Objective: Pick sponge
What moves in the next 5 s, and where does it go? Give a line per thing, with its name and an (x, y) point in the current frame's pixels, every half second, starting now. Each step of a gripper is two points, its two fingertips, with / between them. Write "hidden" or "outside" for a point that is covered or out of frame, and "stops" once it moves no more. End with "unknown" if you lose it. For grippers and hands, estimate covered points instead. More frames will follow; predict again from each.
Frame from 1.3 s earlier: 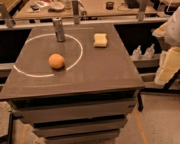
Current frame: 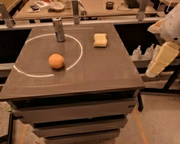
robot gripper: (148, 75)/(148, 30) (143, 69)/(148, 27) (137, 64)/(148, 25) (133, 60)/(148, 23) (132, 60)/(147, 22) (128, 58)/(145, 22) (119, 55)/(139, 24) (108, 51)/(130, 26) (101, 49)/(123, 27) (97, 48)/(118, 29) (94, 48)/(113, 31)

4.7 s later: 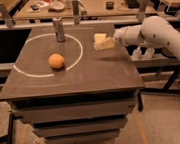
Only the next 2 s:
robot gripper: (95, 48)/(116, 30) (93, 49)/(112, 32) (92, 48)/(108, 34) (94, 45)/(104, 37) (96, 44)/(103, 37)

